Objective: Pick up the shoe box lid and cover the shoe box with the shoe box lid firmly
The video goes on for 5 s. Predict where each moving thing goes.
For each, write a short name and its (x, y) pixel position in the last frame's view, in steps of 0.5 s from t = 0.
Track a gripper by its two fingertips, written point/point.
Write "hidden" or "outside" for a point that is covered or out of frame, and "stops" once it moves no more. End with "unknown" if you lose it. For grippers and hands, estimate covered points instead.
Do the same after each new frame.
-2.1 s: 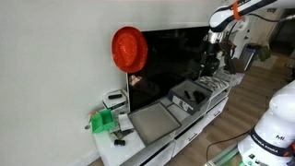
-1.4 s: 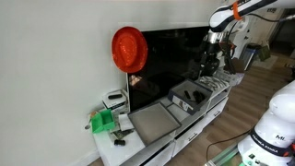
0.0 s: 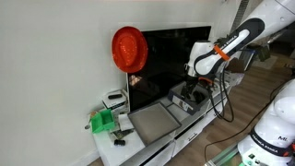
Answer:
dark blue shoe box lid: (154, 122) (154, 122) (154, 122) (154, 122) (154, 122) (154, 122) (154, 122) (154, 121) (156, 118) (162, 112) (169, 104)
gripper: (189, 94)/(183, 99) (186, 94)/(179, 99) (182, 103)/(174, 107) (179, 109)/(170, 113) (177, 111)/(168, 115) (176, 113)/(168, 116) (172, 114)/(168, 116) (170, 115)/(170, 115) (172, 108)/(172, 108) (177, 98)/(176, 98) (182, 87)/(182, 87)

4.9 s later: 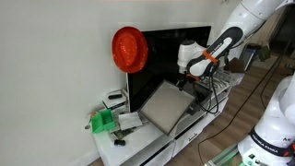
dark blue shoe box lid: (166, 106) (175, 98) (183, 90) (190, 83) (197, 76) (205, 68) (209, 65) (213, 62) (214, 64) (214, 65) (214, 66)
gripper: (181, 90)/(180, 90) (188, 80)/(187, 80) (195, 70)/(195, 71) (198, 62)/(198, 62) (200, 60)/(200, 61) (209, 44)/(209, 44) (209, 40)/(209, 41) (213, 40)/(213, 41) (213, 41)/(213, 41) (214, 48)/(213, 49) (215, 53)/(215, 53)

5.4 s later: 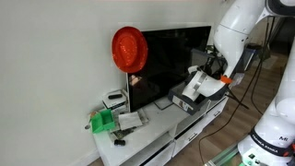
dark blue shoe box lid: (214, 67) (213, 68) (212, 71) (209, 76) (205, 79) (202, 82) (198, 84) (195, 85) (193, 86) (191, 88) (190, 90)
gripper: (214, 55)/(214, 56) (213, 56)/(213, 56) (215, 59)/(214, 59) (212, 62)/(212, 62) (210, 66)/(210, 66) (205, 70)/(205, 71) (201, 73)/(201, 73) (197, 72)/(197, 73) (193, 74)/(191, 77) (189, 77)/(187, 84) (186, 79)/(184, 87)

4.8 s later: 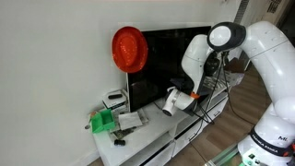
gripper: (187, 79)/(185, 87) (186, 79)/(184, 87) (186, 80)/(183, 89) (185, 82)/(182, 92) (192, 75)/(187, 85) (202, 69)/(195, 77) (203, 69)/(196, 77) (208, 68)/(201, 76) (215, 72)/(209, 78) (211, 77)/(208, 80) (208, 79)/(207, 80)

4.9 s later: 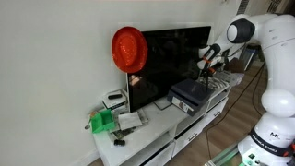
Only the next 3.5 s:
gripper: (208, 79)/(207, 80) (205, 81)/(205, 81) (201, 84)/(201, 84) (199, 84)/(199, 84) (198, 85)/(198, 85) (198, 85)/(198, 85) (200, 81)/(200, 81) (200, 73)/(200, 73)

